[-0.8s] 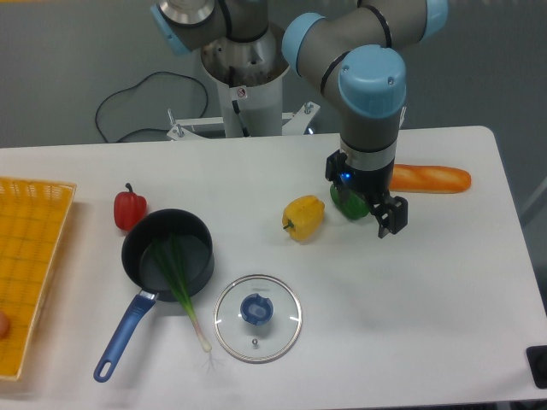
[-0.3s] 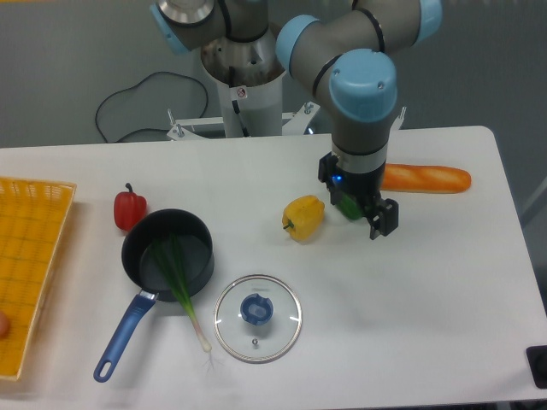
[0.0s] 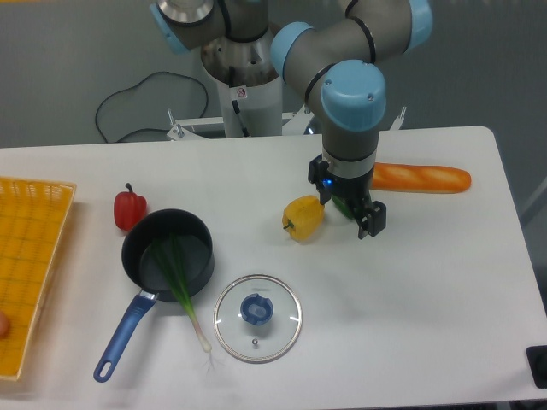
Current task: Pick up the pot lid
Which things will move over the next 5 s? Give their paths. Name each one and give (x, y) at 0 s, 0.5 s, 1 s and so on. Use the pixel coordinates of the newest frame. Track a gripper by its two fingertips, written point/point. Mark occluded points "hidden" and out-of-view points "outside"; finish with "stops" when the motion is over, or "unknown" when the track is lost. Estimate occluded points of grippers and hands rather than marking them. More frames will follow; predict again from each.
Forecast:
gripper: (361, 235)/(325, 204) (349, 238)/(310, 210) (332, 266)/(290, 244) (304, 290)/(264, 265) (292, 309)/(254, 283) (286, 320)/(249, 293) (283, 321)/(246, 294) (276, 323)/(239, 297) stops

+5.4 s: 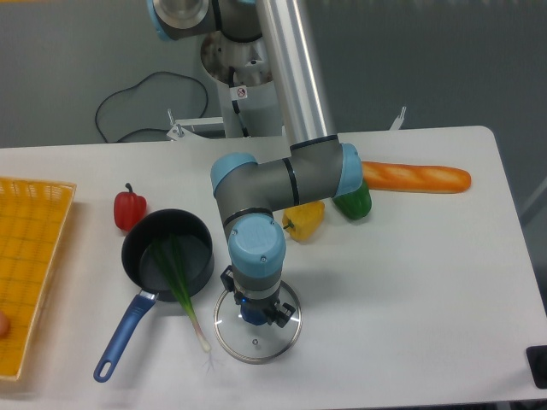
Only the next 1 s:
glass pot lid with blue knob: (257, 319) (264, 320) (274, 308)
gripper: (268, 317)/(249, 304) (274, 320)/(259, 310) (280, 311)/(266, 298)

